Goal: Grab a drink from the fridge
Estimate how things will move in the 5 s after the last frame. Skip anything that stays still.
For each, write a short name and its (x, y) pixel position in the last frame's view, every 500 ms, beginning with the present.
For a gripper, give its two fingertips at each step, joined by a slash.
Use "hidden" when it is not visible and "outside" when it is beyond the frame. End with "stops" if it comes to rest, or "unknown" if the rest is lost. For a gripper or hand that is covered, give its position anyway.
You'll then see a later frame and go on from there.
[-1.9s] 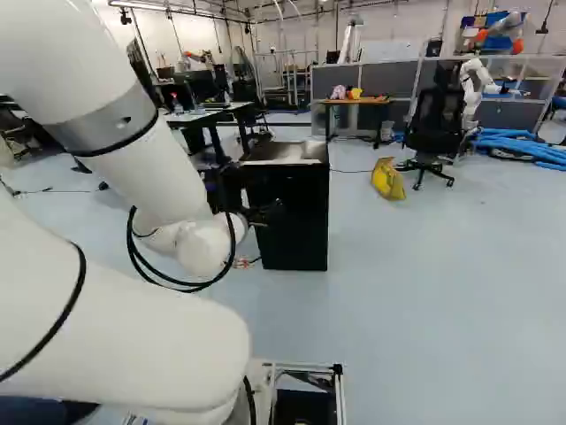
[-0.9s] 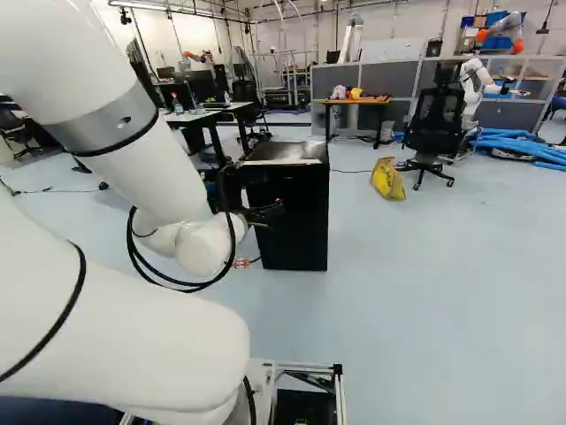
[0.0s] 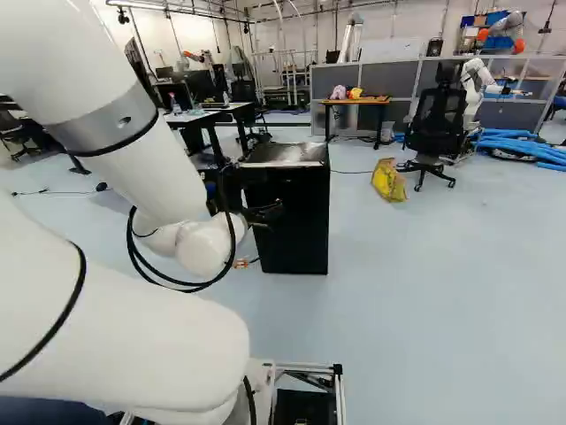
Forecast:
black mini fridge door: (290, 221) (291, 225) (292, 229) (294, 231) (297, 233) (303, 236) (308, 239) (312, 241) stops

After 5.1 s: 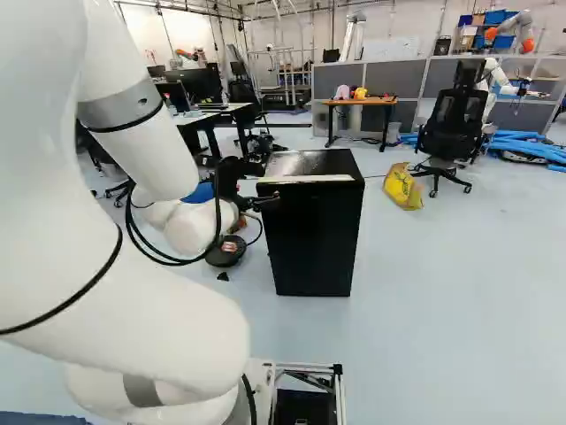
black gripper with orange fingertips: (239, 185)/(278, 195) (241, 185)/(277, 195) (241, 184)/(275, 195) (239, 185)/(272, 195) (240, 188)/(272, 198) (241, 192)/(270, 202) (241, 196)/(269, 206) (243, 193)/(269, 204) (248, 189)/(272, 201) (251, 187)/(276, 199) (254, 187)/(277, 198)

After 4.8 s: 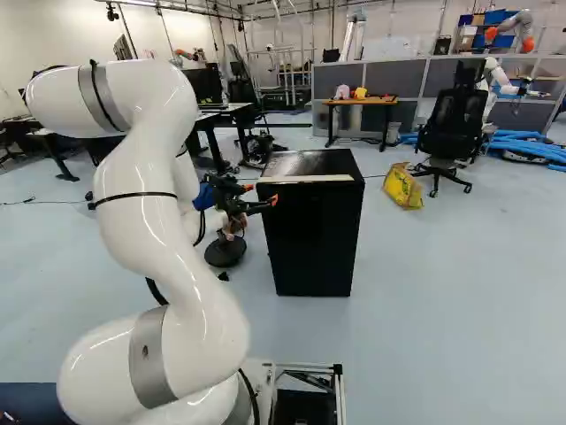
black mini fridge door: (312, 241) (312, 241) (312, 241) (312, 241) (312, 242) (312, 245) (312, 247) (312, 248) (313, 251) (314, 254) (317, 259)
black gripper with orange fingertips: (253, 187)/(277, 198) (254, 186)/(278, 198) (256, 186)/(280, 199) (256, 187)/(281, 199) (256, 190)/(282, 202) (258, 193)/(281, 207) (261, 195)/(282, 210) (264, 197)/(285, 213) (267, 200)/(288, 220) (274, 205)/(292, 229) (282, 215)/(294, 243)

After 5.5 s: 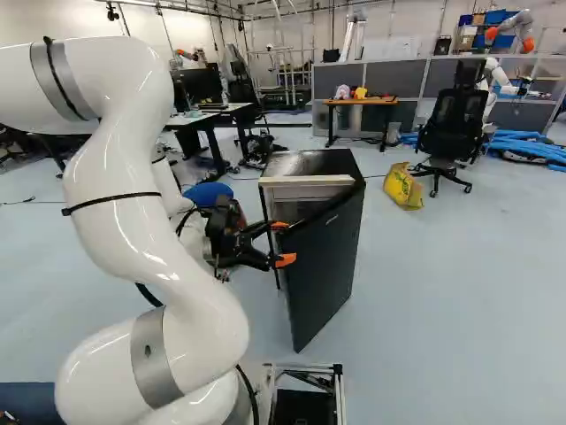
black mini fridge door: (321, 263) (325, 266) (329, 268) (336, 270) (342, 273) (352, 275) (364, 276) (378, 277) (391, 276) (402, 275) (405, 274)
black gripper with orange fingertips: (290, 226)/(296, 258) (298, 230)/(298, 265) (306, 235)/(300, 273) (321, 239)/(308, 278) (335, 243)/(315, 282) (352, 246)/(326, 283) (371, 245)/(339, 282) (392, 246)/(356, 280) (411, 241)/(376, 274) (426, 235)/(394, 269) (422, 228)/(400, 265)

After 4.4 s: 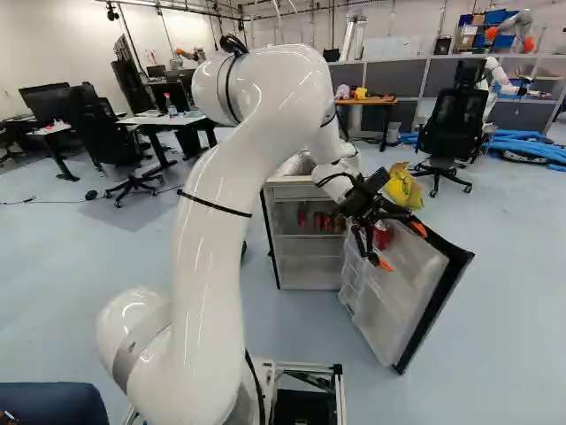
black gripper with orange fingertips: (426, 236)/(393, 270) (423, 229)/(398, 266) (419, 222)/(404, 261) (404, 214)/(404, 252) (384, 206)/(395, 243) (361, 202)/(383, 235) (336, 201)/(368, 226) (314, 204)/(353, 222) (293, 208)/(337, 223) (279, 214)/(325, 226) (273, 220)/(319, 229)

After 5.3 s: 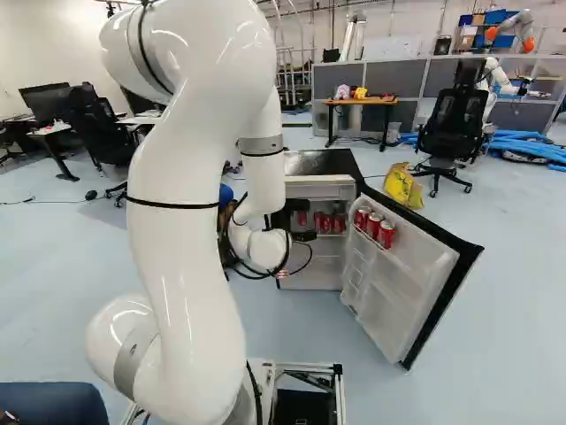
black gripper with orange fingertips: (272, 222)/(317, 231) (275, 223)/(317, 231) (278, 222)/(318, 229) (282, 220)/(319, 227) (285, 221)/(320, 227) (288, 222)/(322, 228) (290, 223)/(324, 228) (293, 223)/(322, 228) (296, 223)/(318, 227) stops

